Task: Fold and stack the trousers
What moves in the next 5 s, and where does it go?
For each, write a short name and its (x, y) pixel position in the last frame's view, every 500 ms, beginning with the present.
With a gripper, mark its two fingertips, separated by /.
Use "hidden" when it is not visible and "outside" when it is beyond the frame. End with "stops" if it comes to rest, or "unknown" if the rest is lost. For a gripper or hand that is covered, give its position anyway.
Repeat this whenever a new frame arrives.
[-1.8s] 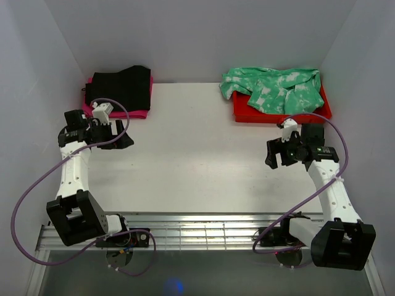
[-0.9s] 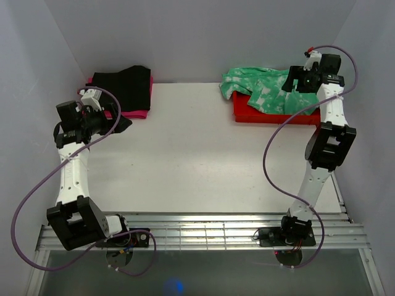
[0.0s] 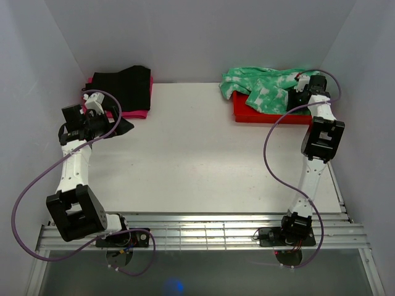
green tie-dye trousers: (275, 88) (278, 81) (275, 66) (241, 68) (195, 110) (195, 151) (204, 159) (212, 163) (218, 164) (233, 149) (234, 141)
robot's left gripper: (119, 128)/(133, 125) (118, 126)/(132, 123) (116, 122)/(131, 120) (116, 122)/(131, 120) (111, 118)/(126, 115) (121, 128)/(136, 133) (131, 143)/(142, 154) (149, 154)/(152, 170) (160, 153)/(163, 169) (163, 160)/(164, 165) (137, 125)/(137, 125)
robot's right gripper: (287, 111)/(297, 110) (292, 89)/(292, 89) (301, 12)/(302, 11) outside (192, 45)/(192, 45) (211, 143)/(225, 128) (237, 156)/(252, 147) (253, 176)/(268, 181) (258, 179)/(272, 186) (259, 182)/(261, 183) (285, 118)/(285, 118)

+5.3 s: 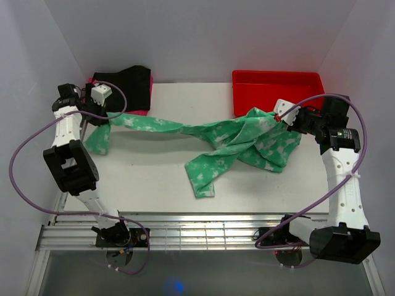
green tie-dye trousers: (224, 141) (224, 151) (228, 165) (230, 163) (230, 163) (222, 164) (221, 154) (218, 150) (218, 150) (219, 150) (222, 150)
robot's left gripper: (109, 121)/(109, 121) (118, 155)/(118, 155) (123, 144)/(131, 158) (192, 179)/(192, 197) (202, 191)/(202, 192) (175, 145)/(175, 145) (125, 113)/(133, 114) (120, 143)/(132, 153) (110, 172)/(121, 180) (105, 190)/(113, 204) (101, 179)/(101, 179)
robot's right gripper: (290, 115)/(290, 115) (290, 122)/(290, 122) (286, 122)/(286, 122) (283, 116)/(283, 116) (283, 118)/(283, 118) (279, 127)/(279, 127) (242, 108)/(250, 93) (302, 146)/(319, 138) (287, 179)/(301, 176) (298, 167)/(298, 167) (315, 164)/(315, 164)

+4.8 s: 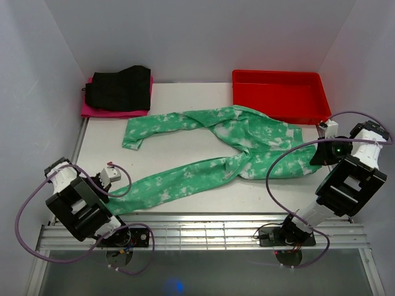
green tie-dye trousers: (221, 152) (224, 146) (225, 145) (225, 146) (225, 146) (222, 147) (219, 144) (218, 143) (220, 143) (226, 144) (226, 145)
robot's left gripper: (108, 200)/(109, 200) (103, 158)/(103, 158) (95, 155)/(104, 154) (99, 169)/(111, 180) (104, 170)/(104, 170) (92, 152)/(92, 152) (97, 139)/(97, 139) (88, 136)/(101, 136) (86, 146)/(100, 144) (87, 146)/(101, 143) (90, 152)/(101, 149)
robot's right gripper: (311, 163)/(311, 163) (318, 156)/(318, 156) (315, 164)/(315, 164) (318, 159)/(318, 159) (318, 159)/(318, 159) (324, 160)/(324, 160) (307, 155)/(307, 155) (298, 140)/(308, 137) (295, 159)/(304, 161) (304, 158)/(304, 158) (318, 139)/(318, 140)

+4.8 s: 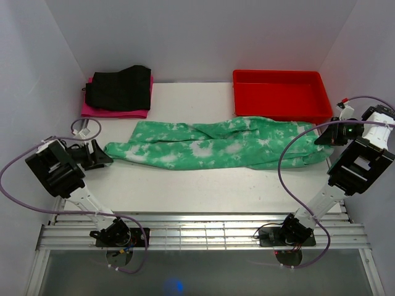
green tie-dye trousers: (226, 145) (226, 145) (226, 145) (224, 145) (224, 154) (227, 168) (228, 170) (229, 171) (229, 171) (231, 172) (232, 173)
robot's left gripper: (104, 165)/(112, 160) (94, 141)/(106, 142) (101, 155)/(114, 158) (96, 136)/(96, 136) (87, 172)/(87, 172) (83, 181)/(90, 180) (86, 162)/(97, 165) (131, 135)/(141, 137) (139, 140)/(141, 140) (150, 126)/(150, 126) (183, 144)/(191, 158)
robot's right gripper: (315, 143)/(316, 143) (315, 145)/(315, 145) (315, 146)/(315, 146) (317, 147)/(317, 147) (322, 169)/(322, 169) (313, 196)/(314, 196) (327, 177)/(345, 168) (304, 160)/(319, 157) (305, 162)/(313, 162) (305, 161)/(311, 161) (304, 162)/(310, 161)

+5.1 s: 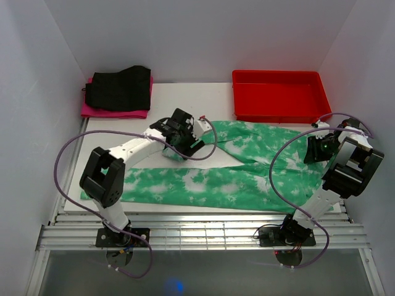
green tie-dye trousers: (232, 173) (231, 173) (231, 173) (231, 173) (231, 173) (231, 173) (229, 171) (222, 167) (216, 161) (212, 165) (212, 170)
robot's left gripper: (183, 142)/(191, 156) (156, 135)/(166, 137) (170, 141)/(176, 141) (168, 137)/(175, 138) (167, 134)/(174, 135) (169, 136)/(175, 137) (176, 139)/(176, 139) (125, 80)/(125, 80) (92, 75)/(92, 75) (93, 114)/(93, 114) (90, 131)/(101, 130)
robot's right gripper: (304, 162)/(310, 162) (303, 163)/(308, 162) (296, 162)/(307, 163) (295, 157)/(307, 160) (300, 148)/(310, 149) (296, 155)/(306, 157) (297, 155)/(305, 157) (297, 156)/(307, 157) (299, 156)/(311, 156) (296, 155)/(309, 155) (293, 146)/(308, 144)

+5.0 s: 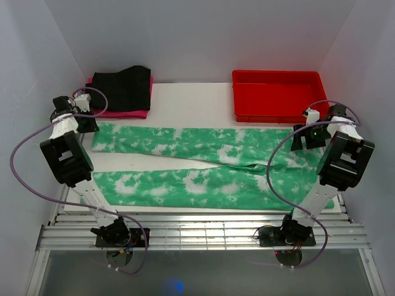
green tie-dye trousers: (212, 170) (212, 170) (211, 170) (209, 164) stops
robot's left gripper: (93, 129)/(98, 129) (92, 137)/(102, 138) (108, 181)/(115, 181) (102, 165)/(107, 162) (84, 123)/(94, 128) (107, 121)/(115, 124) (110, 130)/(117, 132) (110, 139)/(117, 142) (98, 118)/(108, 122) (98, 125)/(108, 127) (91, 119)/(102, 120)
robot's right gripper: (292, 150)/(307, 148) (298, 149)/(311, 144) (289, 183)/(300, 178) (281, 174)/(293, 170) (294, 128)/(304, 119) (288, 129)/(294, 124) (289, 143)/(293, 139) (290, 144)/(293, 139) (296, 119)/(299, 114) (299, 123)/(308, 117) (301, 126)/(313, 128)

